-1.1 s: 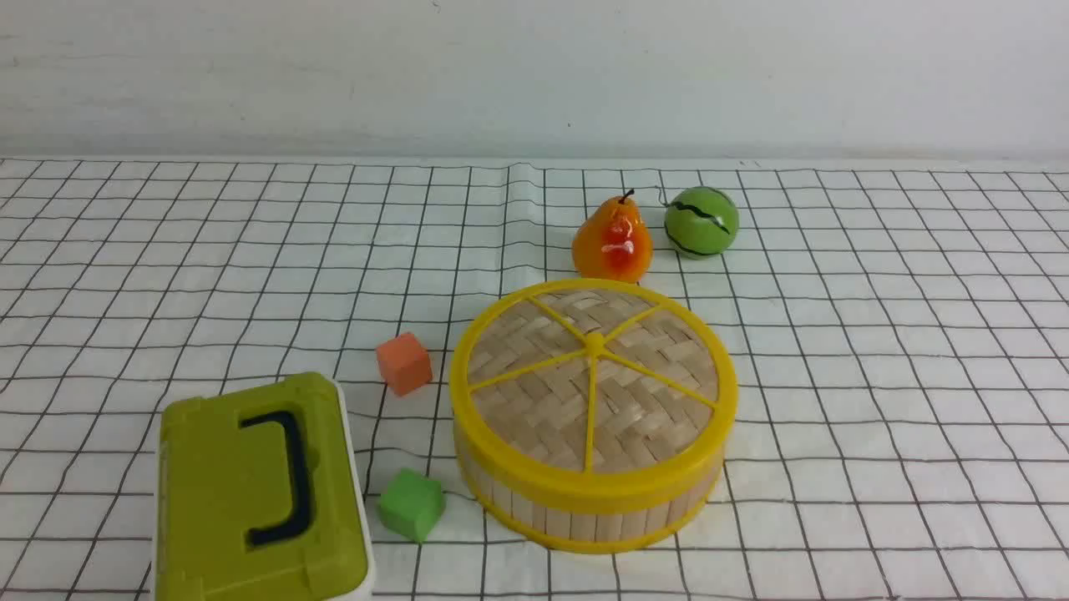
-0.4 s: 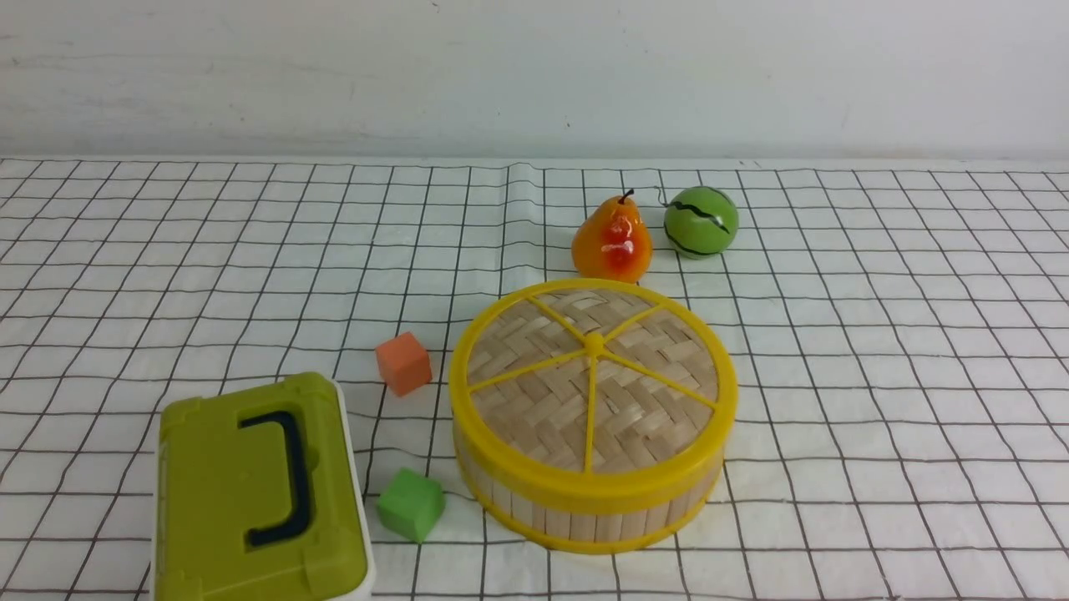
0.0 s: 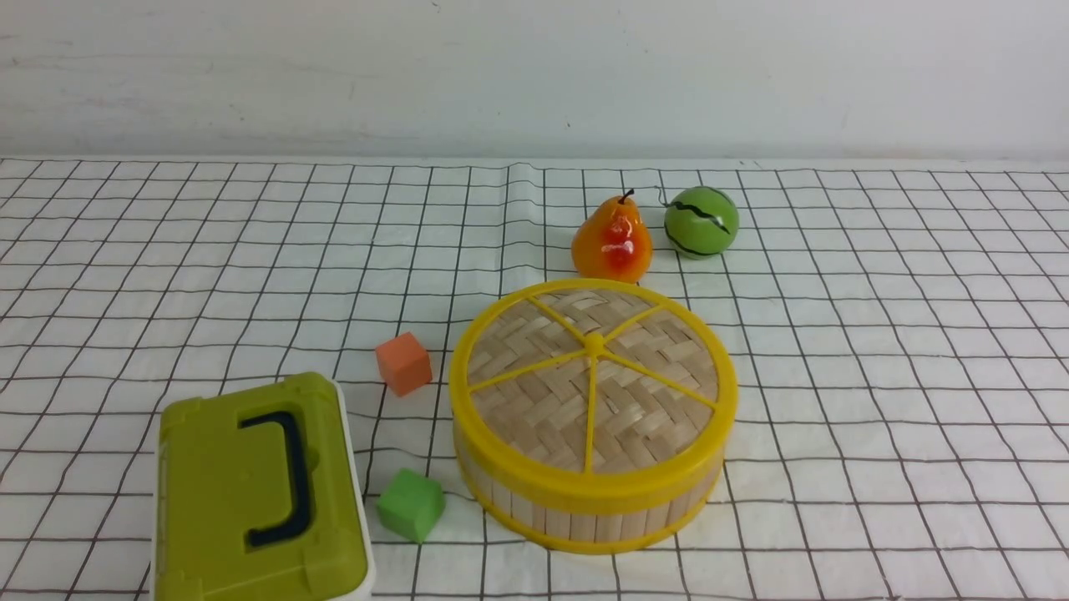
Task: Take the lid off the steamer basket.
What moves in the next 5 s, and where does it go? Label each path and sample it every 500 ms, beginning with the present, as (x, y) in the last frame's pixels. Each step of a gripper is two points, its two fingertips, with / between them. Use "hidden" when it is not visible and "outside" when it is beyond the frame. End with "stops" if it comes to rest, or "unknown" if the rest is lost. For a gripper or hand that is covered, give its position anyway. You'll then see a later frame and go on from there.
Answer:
yellow-rimmed woven steamer lid: (593, 392) (593, 392) (593, 392) (593, 392) (593, 392) (593, 392) (593, 392) (593, 392) (601, 384) (657, 321) (829, 294)
robot's right gripper: outside outside outside outside outside (844, 347)/(846, 345) (703, 337)/(729, 314) (607, 338)/(654, 311) (567, 351)/(601, 329) (592, 318)/(605, 310) (812, 224)/(828, 216)

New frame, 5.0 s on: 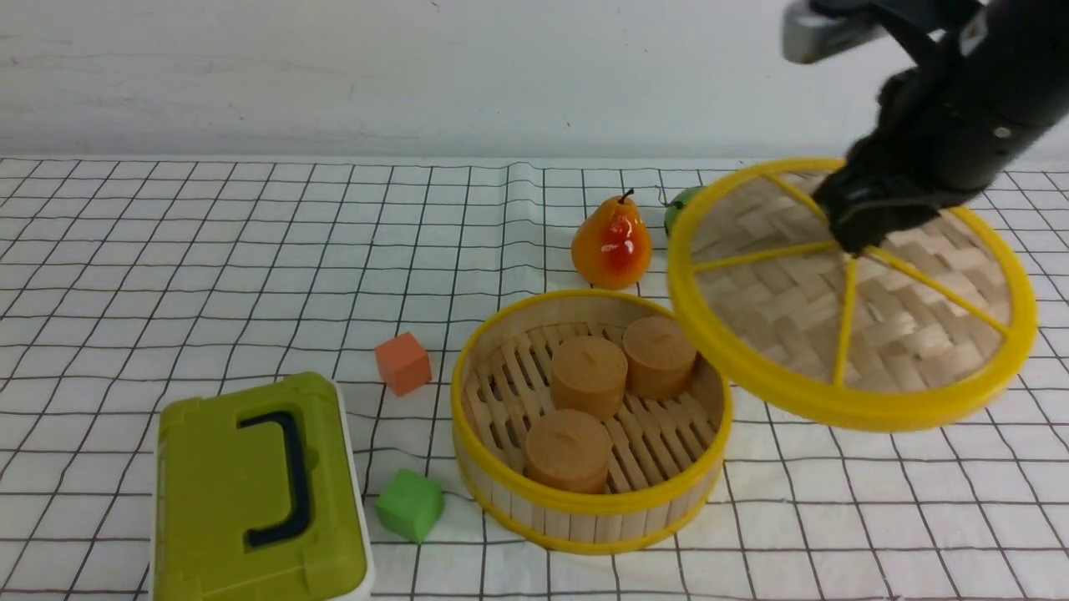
yellow-rimmed woven steamer lid: (852, 296) (909, 393) (897, 425) (890, 444) stops
robot's right gripper: (836, 232)/(852, 225) (912, 364)/(927, 361) (886, 390)/(917, 385) (917, 307)/(940, 305) outside outside outside outside outside outside outside

